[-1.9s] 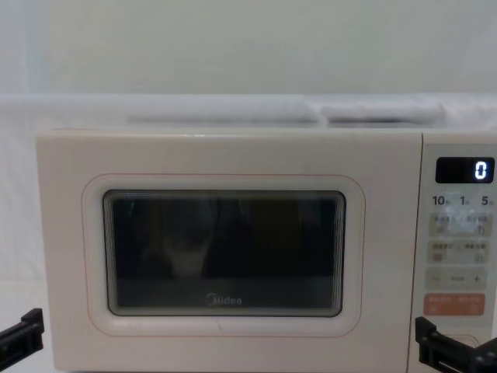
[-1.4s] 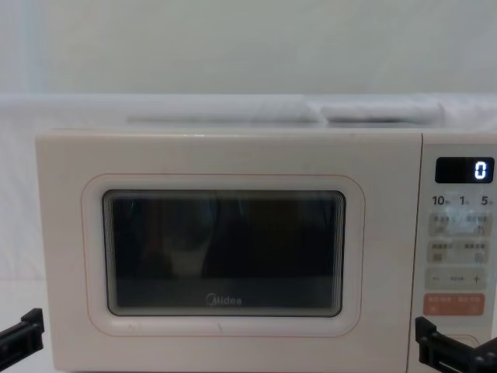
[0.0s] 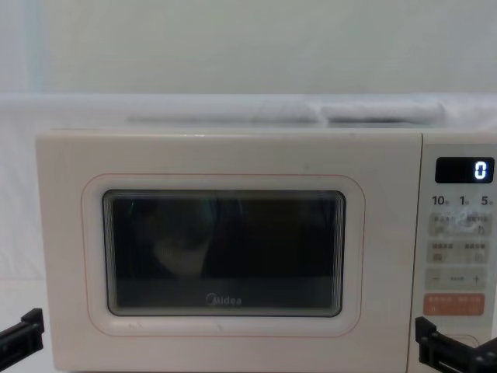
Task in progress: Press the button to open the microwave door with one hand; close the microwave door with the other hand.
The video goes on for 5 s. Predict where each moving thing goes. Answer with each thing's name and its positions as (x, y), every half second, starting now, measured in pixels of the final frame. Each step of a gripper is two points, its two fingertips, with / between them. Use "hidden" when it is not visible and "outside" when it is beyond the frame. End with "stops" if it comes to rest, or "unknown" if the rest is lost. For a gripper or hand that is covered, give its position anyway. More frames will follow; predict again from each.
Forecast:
right gripper: (422, 327)/(495, 325) (434, 325)/(490, 322) (446, 323)/(483, 320) (458, 321)/(475, 318) (472, 325)/(481, 324) (468, 340)/(476, 339) (462, 348)/(470, 348) (460, 349)/(467, 348) (459, 347)/(466, 347) (458, 346)/(465, 346) (455, 346)/(463, 346)

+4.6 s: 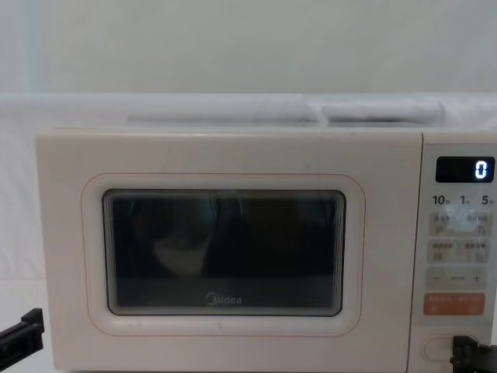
cream microwave door: (230, 252) (229, 252) (227, 252) (215, 258) (196, 268) (130, 273) (33, 274) stops
right gripper: (457, 346)/(465, 346) (454, 345)/(462, 345) (451, 345)/(459, 345) (446, 345)/(454, 345) (439, 345)/(447, 345) (442, 344)/(450, 344) (467, 348)/(474, 347) (481, 348)/(489, 347) outside outside outside

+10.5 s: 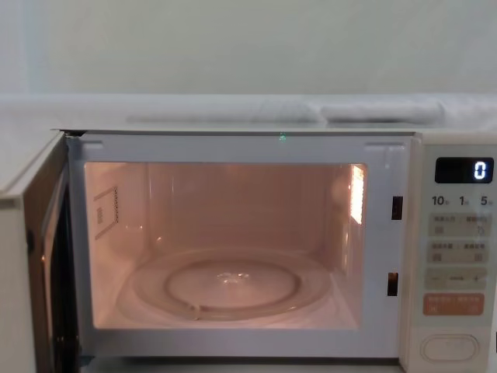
cream microwave door: (36, 274) (37, 274) (41, 274) (127, 272) (213, 271) (235, 263) (235, 255) stops
left gripper: outside outside outside outside (203, 157)/(193, 156) (222, 167)/(213, 166) (241, 166)/(231, 166) (243, 166)/(234, 166) (244, 171)/(235, 170) (244, 173)/(235, 172) (234, 177)/(225, 176)

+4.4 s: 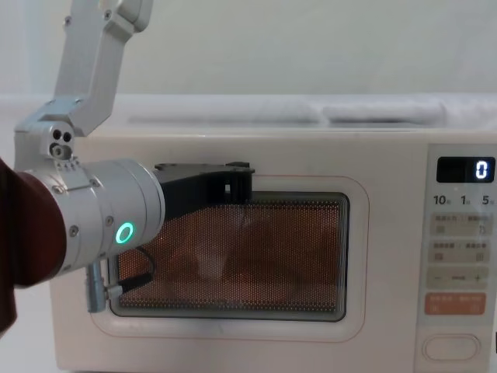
left gripper: (246, 172)/(237, 171) (236, 176)/(227, 175) (226, 181)/(216, 180) (206, 196)/(191, 196) (147, 257)/(104, 261) (87, 317)/(17, 325) (63, 344)/(0, 350) (54, 354)/(0, 359) stops

